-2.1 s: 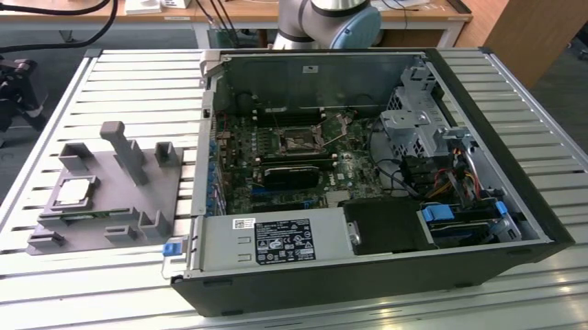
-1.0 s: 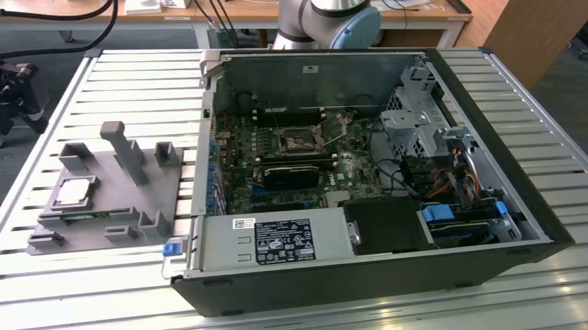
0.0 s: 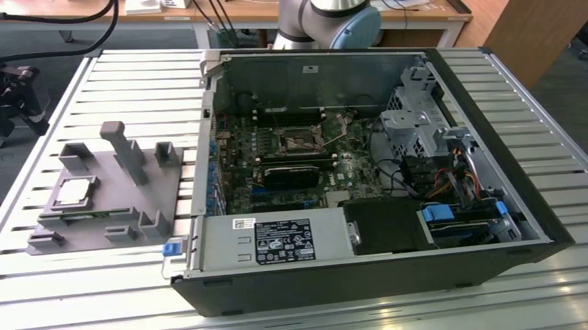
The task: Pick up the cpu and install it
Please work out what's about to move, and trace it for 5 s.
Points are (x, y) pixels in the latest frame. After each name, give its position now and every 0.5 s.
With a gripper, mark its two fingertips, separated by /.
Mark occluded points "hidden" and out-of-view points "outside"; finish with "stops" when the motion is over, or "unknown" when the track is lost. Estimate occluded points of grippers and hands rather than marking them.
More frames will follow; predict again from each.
gripper: (48, 140)/(15, 141) (48, 141)/(16, 142) (49, 142)/(17, 143) (50, 143)/(18, 144) (51, 144)/(19, 145) (52, 145)/(20, 146) (52, 146)/(21, 147) (53, 147)/(22, 148) (55, 150)/(24, 150) (58, 154)/(28, 155) (63, 159)/(29, 160)

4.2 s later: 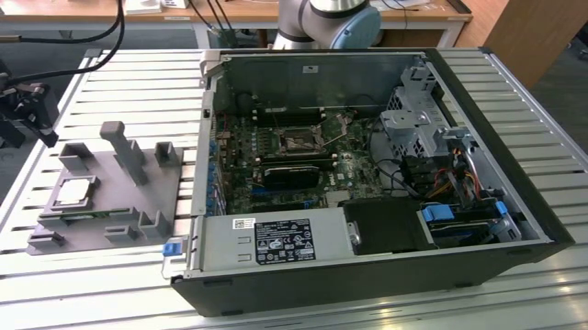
gripper: (57, 151)/(26, 152) (59, 156)/(29, 157) (65, 160)/(27, 161) (72, 162)/(23, 165) (75, 166)/(26, 168) (77, 169)/(29, 171) (79, 172)/(31, 174) (82, 175)/(34, 178) (84, 179)/(37, 181) (86, 182)/(40, 184) (86, 182)/(40, 185)

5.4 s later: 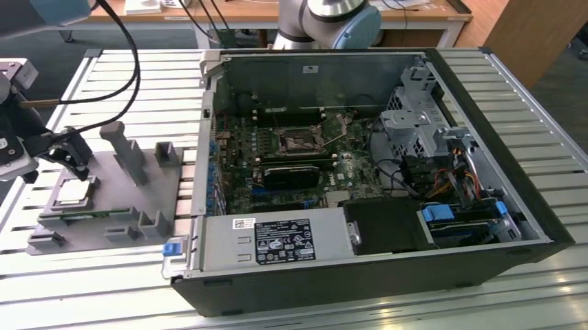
gripper: (87, 184)/(41, 187) (88, 187)/(42, 190) (90, 190)/(44, 193) (92, 193)/(47, 196) (93, 196)/(52, 199) (92, 196)/(54, 199) (91, 197)/(56, 199) stops

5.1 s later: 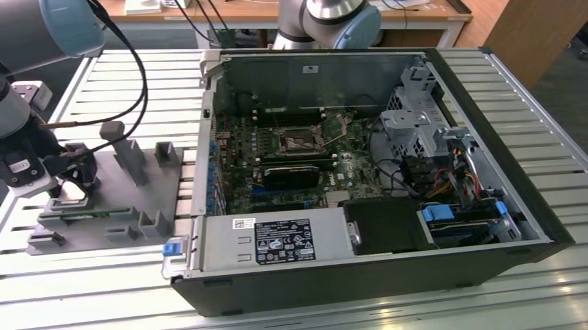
square silver CPU: (73, 191) (73, 190) (73, 189) (71, 187) (69, 186) (67, 184) (64, 182) (61, 180) (59, 179) stops
gripper: (94, 198)/(60, 200) (92, 198)/(62, 200) (91, 198)/(64, 200) (91, 197)/(63, 200) (88, 195)/(61, 197) (86, 192)/(58, 194) (84, 189)/(55, 192) (80, 185)/(52, 188) stops

